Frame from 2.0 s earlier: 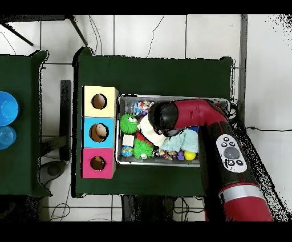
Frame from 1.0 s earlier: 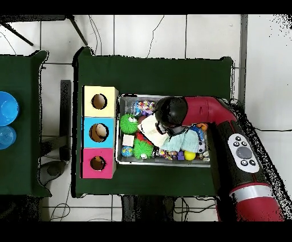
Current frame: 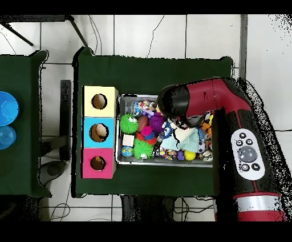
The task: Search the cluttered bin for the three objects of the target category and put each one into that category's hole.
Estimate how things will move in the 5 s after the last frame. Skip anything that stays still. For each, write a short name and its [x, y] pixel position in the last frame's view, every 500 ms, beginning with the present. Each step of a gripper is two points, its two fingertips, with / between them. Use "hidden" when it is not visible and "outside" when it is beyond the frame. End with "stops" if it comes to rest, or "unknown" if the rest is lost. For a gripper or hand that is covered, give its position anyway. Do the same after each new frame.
cream cloth: [181, 124] [184, 120] [184, 119] [185, 116] [186, 108] [186, 108] hidden hidden [186, 108] stops
gripper: [194, 120]/[194, 120] [198, 115]/[198, 115] [192, 120]/[199, 113] [187, 120]/[194, 113] [170, 116]/[177, 110] [159, 114]/[167, 108] [151, 117]/[158, 112] [143, 125]/[150, 119] [140, 132]/[146, 126] [144, 135]/[150, 129] [146, 138]/[151, 131]

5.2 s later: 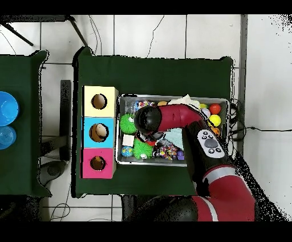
multicoloured spiky caterpillar toy: [147, 136] [148, 136] [148, 137] [149, 137] [155, 136] [166, 134] [173, 131] stops
gripper: [145, 139]/[151, 133] [147, 137]/[150, 134] [149, 135]/[149, 135] [150, 134]/[150, 134] [167, 136]/[167, 136] [181, 130]/[181, 130] [188, 128]/[191, 124] [188, 130]/[195, 124] [175, 126]/[182, 120] [163, 119]/[170, 114] [145, 128]/[151, 123]

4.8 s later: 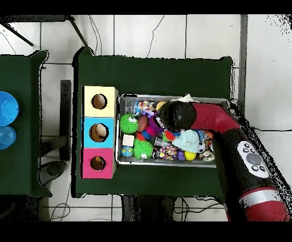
gripper: [157, 119]/[164, 114] [136, 140]/[142, 134] [131, 155]/[136, 149] [135, 156]/[141, 150] [142, 151]/[148, 145] [148, 150]/[153, 144] [148, 153]/[154, 147] [146, 152]/[152, 147] [140, 149]/[143, 147] [140, 148]/[140, 148] [142, 149]/[142, 149]

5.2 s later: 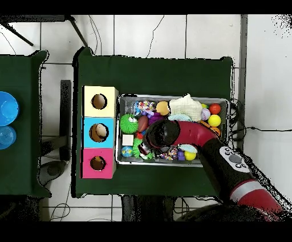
green spiky ball: [144, 150] [152, 144] [152, 140] [146, 141] [141, 138] [143, 140] [147, 148] stops
gripper: [145, 149]/[145, 149] [154, 143]/[154, 143] [155, 140]/[155, 140] [148, 139]/[148, 139] [143, 131]/[143, 131] [141, 132]/[147, 126] [142, 131]/[148, 125] [145, 121]/[152, 115] [153, 111]/[160, 105] [167, 110]/[173, 104] [173, 108]/[179, 102]

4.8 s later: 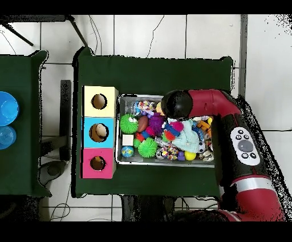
gripper: [172, 110]/[179, 103] [170, 108]/[176, 102] [167, 113]/[172, 107] [171, 118]/[176, 111] [175, 117]/[180, 110] [177, 116]/[182, 109] [189, 113]/[194, 107] [203, 115]/[209, 109] [194, 120]/[201, 115] [190, 119]/[197, 114] [188, 116]/[192, 113]

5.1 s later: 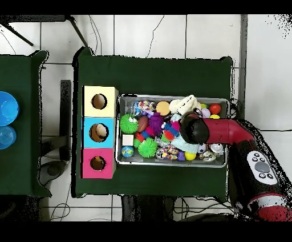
cream cloth: [185, 105] [184, 105] [182, 105] [178, 104] [168, 103] [158, 106] [146, 114] [141, 123] [141, 127] stops
gripper: [189, 115]/[190, 114] [186, 114]/[186, 114] [182, 112]/[182, 112] [176, 112]/[176, 112] [163, 112]/[163, 112] [149, 115]/[149, 115] [137, 125]/[137, 125] [132, 137]/[132, 137] [137, 143]/[137, 143] [140, 148]/[140, 148] [140, 149]/[145, 143]

